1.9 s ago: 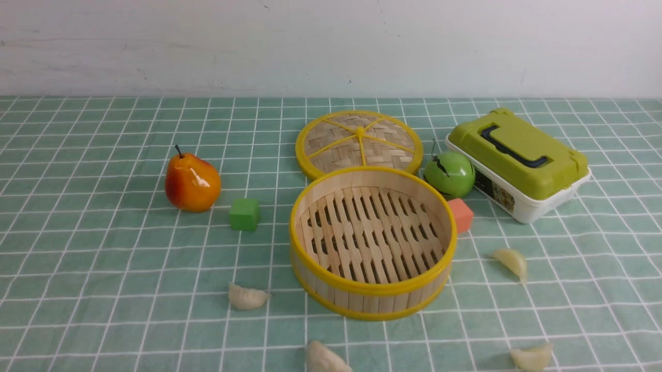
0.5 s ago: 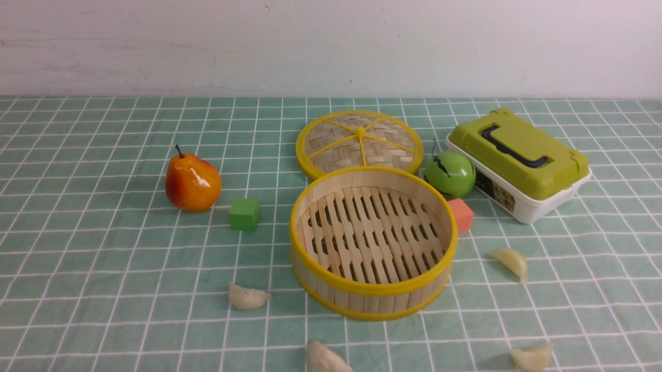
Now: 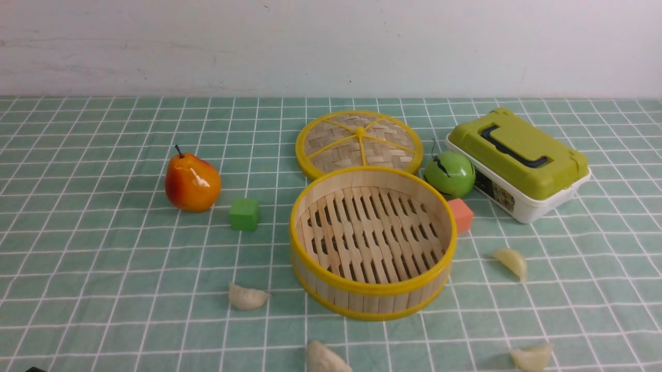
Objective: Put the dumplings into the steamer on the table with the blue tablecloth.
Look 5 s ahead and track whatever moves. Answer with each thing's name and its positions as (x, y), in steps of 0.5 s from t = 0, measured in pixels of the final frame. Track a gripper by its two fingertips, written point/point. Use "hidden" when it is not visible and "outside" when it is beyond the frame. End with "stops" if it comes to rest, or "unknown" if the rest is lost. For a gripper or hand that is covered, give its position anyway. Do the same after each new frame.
white dumpling: (248, 298) (248, 298) (248, 298) (248, 298) (248, 298) (248, 298) (242, 281) (308, 230) (365, 218) (379, 238) (383, 236)
robot's left gripper: outside outside/(60, 363) (15, 333)/(15, 333) (103, 329)/(118, 331) (187, 281)/(236, 281) (220, 288)/(262, 269) (232, 309)/(248, 302) (289, 197)/(306, 197) (378, 225)/(393, 228) (355, 243)/(392, 250) (316, 169)/(370, 177)
robot's right gripper: outside outside outside (575, 350)/(575, 350) (574, 350)/(574, 350) (573, 347)/(574, 346) (572, 344)/(574, 343) (573, 349)/(575, 347) outside outside outside

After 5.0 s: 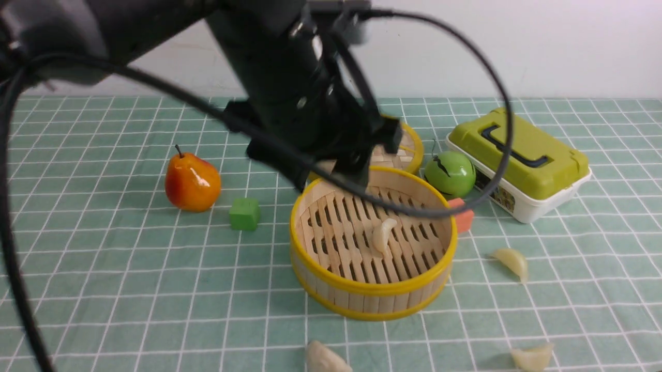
white dumpling: (327, 359) (327, 359) (326, 358) (321, 350) (324, 308) (327, 266) (330, 227) stops
pale yellow dumpling: (512, 262) (512, 262) (512, 262) (512, 262) (512, 262) (512, 262) (511, 261) (497, 241) (483, 221) (427, 236) (366, 266)
robot's left gripper: (303, 188)/(357, 197) (273, 331)/(321, 335) (306, 369)/(349, 363) (315, 348)/(332, 348) (326, 208)/(341, 209) (315, 233)/(341, 236) (295, 111)/(337, 115) (162, 281)/(162, 281) (130, 334)/(130, 334) (134, 331)/(134, 331) (95, 354)/(95, 354)
robot's right gripper: outside outside/(653, 370) outside/(653, 370) outside/(653, 370) outside outside (531, 259)/(568, 245) (502, 265)/(533, 251) (505, 261)/(521, 253) (381, 220)/(398, 211) (345, 262)/(373, 246)

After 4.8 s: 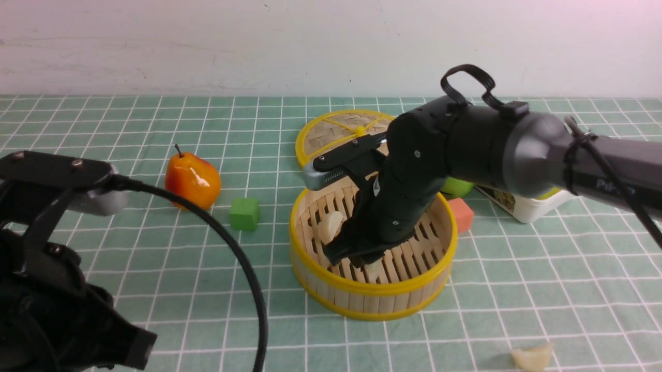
pale yellow dumpling: (371, 266) (359, 266) (350, 267) stops
pale yellow dumpling: (532, 358) (532, 358) (532, 358) (532, 358) hidden hidden (426, 222) (420, 230) (413, 238) (410, 243) (410, 243)
robot's left gripper: (116, 344)/(116, 344) (86, 351)/(86, 351) (87, 351)/(87, 351) (88, 351)/(89, 351) (87, 350)/(90, 351) (86, 348)/(91, 350) (90, 340)/(96, 342) outside outside stops
robot's right gripper: (353, 260)/(369, 250) (376, 272)/(411, 249) (524, 355)/(556, 331) (506, 366)/(536, 345) (525, 370)/(532, 365) (490, 255)/(491, 255) (400, 213)/(403, 211) (397, 173)/(423, 163) (496, 191)/(496, 191) (606, 225)/(606, 225) (606, 237)/(607, 236)

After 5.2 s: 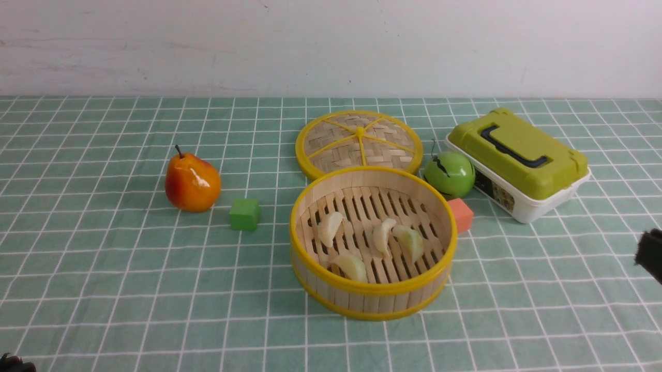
robot's right gripper: (642, 244)/(643, 243) outside outside outside outside outside stops

